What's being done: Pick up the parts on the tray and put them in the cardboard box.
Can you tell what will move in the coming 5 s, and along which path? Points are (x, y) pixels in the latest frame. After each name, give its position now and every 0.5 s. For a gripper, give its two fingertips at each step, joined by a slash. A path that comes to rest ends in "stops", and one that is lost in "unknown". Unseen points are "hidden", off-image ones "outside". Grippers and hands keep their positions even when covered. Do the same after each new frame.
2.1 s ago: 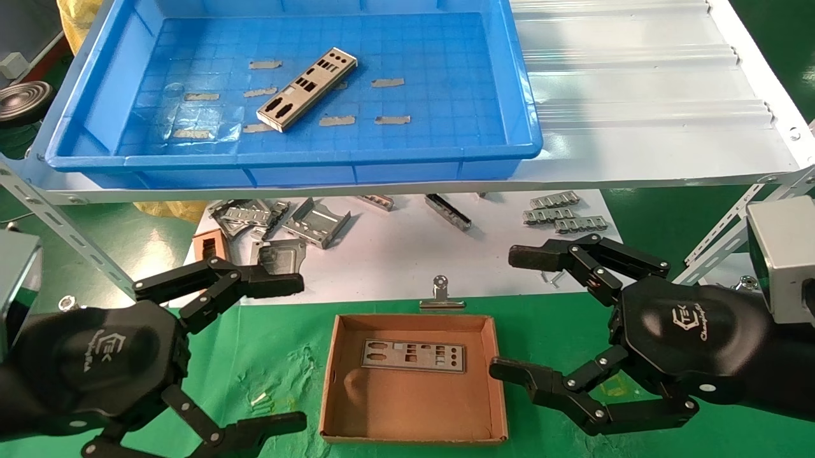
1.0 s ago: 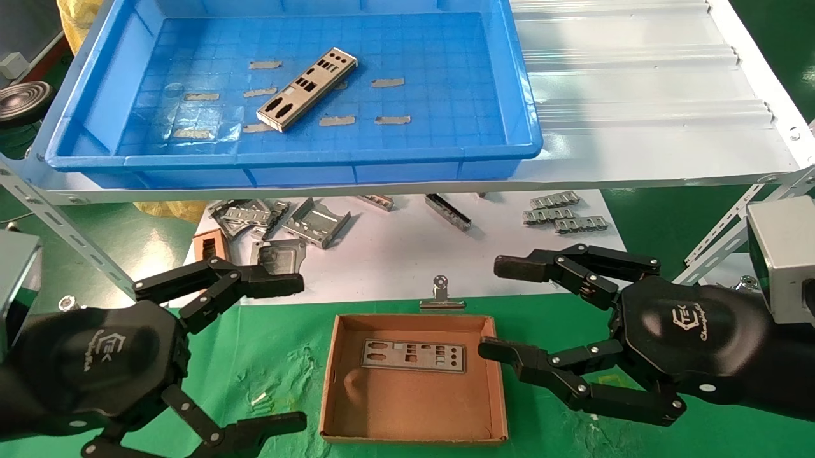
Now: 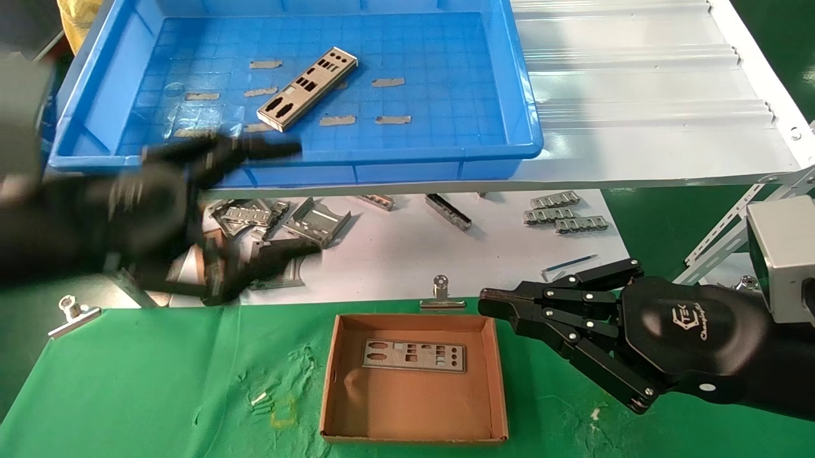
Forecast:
robot's left gripper: (313, 229)/(294, 153) (343, 75)/(307, 36) (343, 64)/(303, 36) (345, 79)/(306, 52) (342, 82)/(307, 56) (340, 77)/(315, 58) (337, 71)/(322, 59) (336, 73)/(321, 61) (338, 70)/(317, 54) (341, 74)/(313, 53) (341, 73)/(321, 57)
robot's right gripper: (480, 304)/(481, 293) (480, 301)/(481, 296) (480, 301)/(481, 296) (480, 307)/(482, 291) (482, 329)/(489, 273) (493, 355)/(503, 257) (498, 364)/(509, 252) stops

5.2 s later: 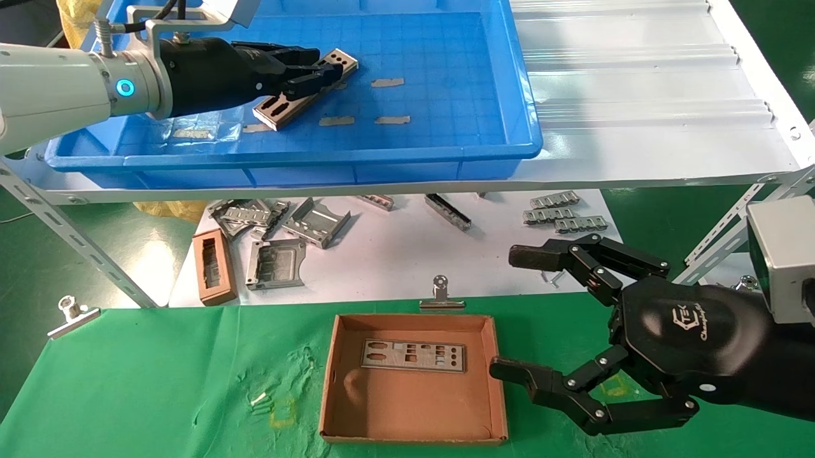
metal I/O shield plate: (306, 88) (320, 78) (335, 68) (367, 169) (404, 301) (415, 352) (413, 361) (413, 364) (414, 384) stops
robot's left gripper: (338, 67)/(322, 55) (331, 20)/(316, 9) (358, 10)/outside (396, 108)/(390, 82) (424, 313)/(425, 286) (443, 367)/(444, 345) (437, 377)/(438, 357) (441, 372)/(442, 346) (447, 373)/(443, 326) (443, 346)/(428, 291) (425, 338)/(410, 279)

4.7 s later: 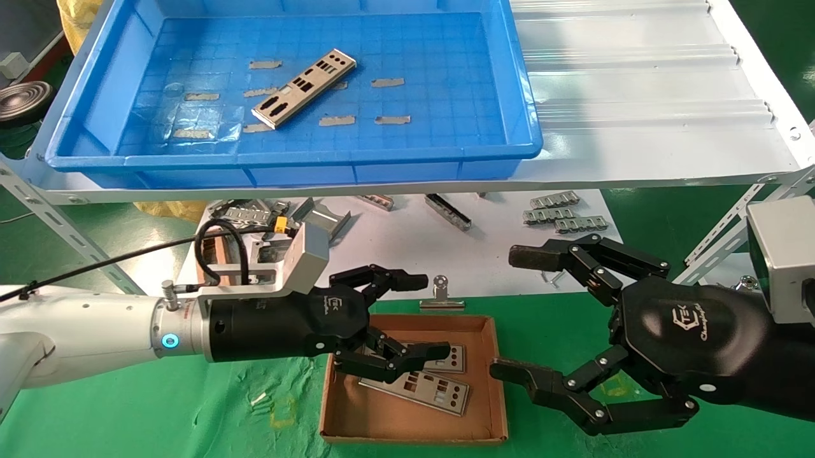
robot's left gripper: (439, 343)/(423, 287) (411, 333)/(396, 273) (372, 330)/(359, 263) (332, 348)/(324, 266) (299, 398)/(298, 292) (292, 416)/(292, 302) (294, 410)/(294, 299) stops

